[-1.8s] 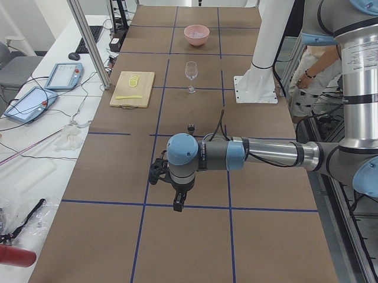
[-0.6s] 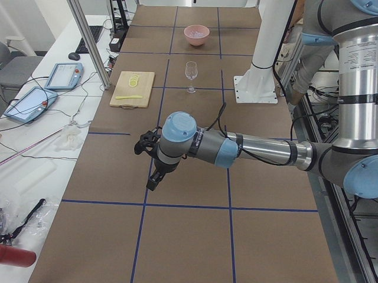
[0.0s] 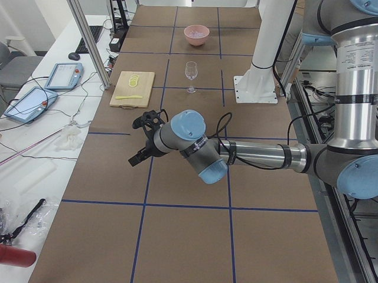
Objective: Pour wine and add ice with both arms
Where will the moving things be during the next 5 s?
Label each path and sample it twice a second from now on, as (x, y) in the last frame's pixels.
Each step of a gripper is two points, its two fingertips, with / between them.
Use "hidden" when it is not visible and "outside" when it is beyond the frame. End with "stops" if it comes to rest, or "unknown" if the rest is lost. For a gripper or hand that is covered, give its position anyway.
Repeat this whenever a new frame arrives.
robot's left gripper: (132, 162)/(151, 150) (141, 134)/(157, 123) (160, 122)/(171, 110) (177, 125)/(183, 112) (187, 132)/(191, 119) (188, 137)/(191, 125) (187, 139)/(190, 130) (188, 139)/(190, 132) (189, 139)/(191, 132) (189, 137)/(190, 133) (188, 135)/(189, 132)

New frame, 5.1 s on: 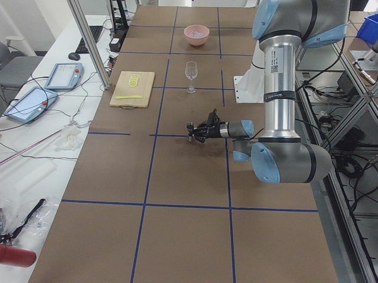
steel jigger: (190, 131) (191, 119) (189, 103) (185, 86) (183, 76) (182, 70) (184, 66) (184, 65) (185, 64) (185, 62) (185, 61)
robot's left gripper: (188, 134)/(189, 132) (189, 120)/(191, 118) (184, 105)/(186, 103) (181, 87)/(183, 86) (181, 77)/(183, 76) (179, 70)/(181, 70) (180, 68)/(182, 69) (183, 67)/(185, 68) (183, 64)/(184, 67) stops

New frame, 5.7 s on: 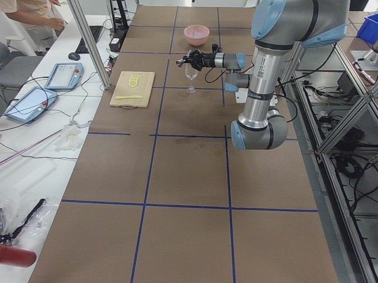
steel jigger: (185, 58) (187, 71) (188, 84) (190, 96) (192, 107) (193, 117) (193, 125) (193, 132) stops
robot's left gripper: (183, 58)/(183, 61) (182, 61)/(183, 64) (184, 76)/(185, 78) (188, 98)/(189, 99) (190, 113)/(192, 112) (190, 119)/(193, 118) (191, 129)/(193, 126) (191, 135)/(193, 133) stops

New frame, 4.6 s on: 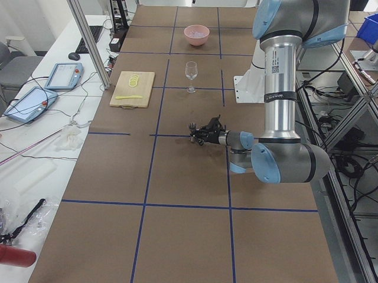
robot's left gripper: (190, 134)/(192, 132) (190, 135)/(192, 132) (190, 135)/(192, 132) (189, 137)/(195, 129) (186, 135)/(193, 123) (182, 128)/(188, 116) (164, 130)/(173, 119) (135, 144)/(148, 135) (116, 168)/(132, 156) (155, 208)/(164, 187) (177, 218)/(180, 196)

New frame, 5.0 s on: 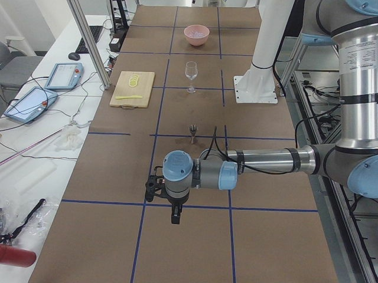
clear ice cube: (197, 35) (197, 35) (197, 35) (197, 35) (197, 35) (197, 35) (197, 35) (197, 33) (196, 35) (195, 46) (194, 57)
robot's left gripper: (177, 219)/(180, 196) (174, 209)/(178, 187) (167, 203)/(172, 182) (165, 201)/(170, 180) (164, 201)/(170, 180) (163, 200)/(169, 179) (163, 200)/(169, 179) (164, 202)/(170, 181) stops
robot's right gripper: (194, 5)/(192, 1) (193, 9)/(192, 5) (192, 24)/(192, 20) (195, 34)/(195, 30) (196, 36)/(196, 32) (197, 37)/(197, 34) (197, 37)/(197, 35) (196, 33)/(196, 32) (191, 35)/(190, 34) (190, 41)/(190, 39) (194, 56)/(195, 54)

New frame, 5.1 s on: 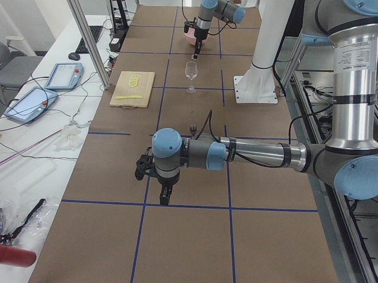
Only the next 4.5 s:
clear ice cube: (194, 59) (194, 61) (193, 63) (192, 69) (192, 74) stops
robot's right gripper: (195, 58)/(195, 56) (195, 62)/(195, 61) (193, 63)/(193, 61) (193, 64)/(193, 60) (192, 63)/(193, 55) (183, 46)/(182, 39) (182, 27)/(178, 20) (193, 13)/(192, 6) (199, 10)/(199, 4) (200, 9)/(200, 4)

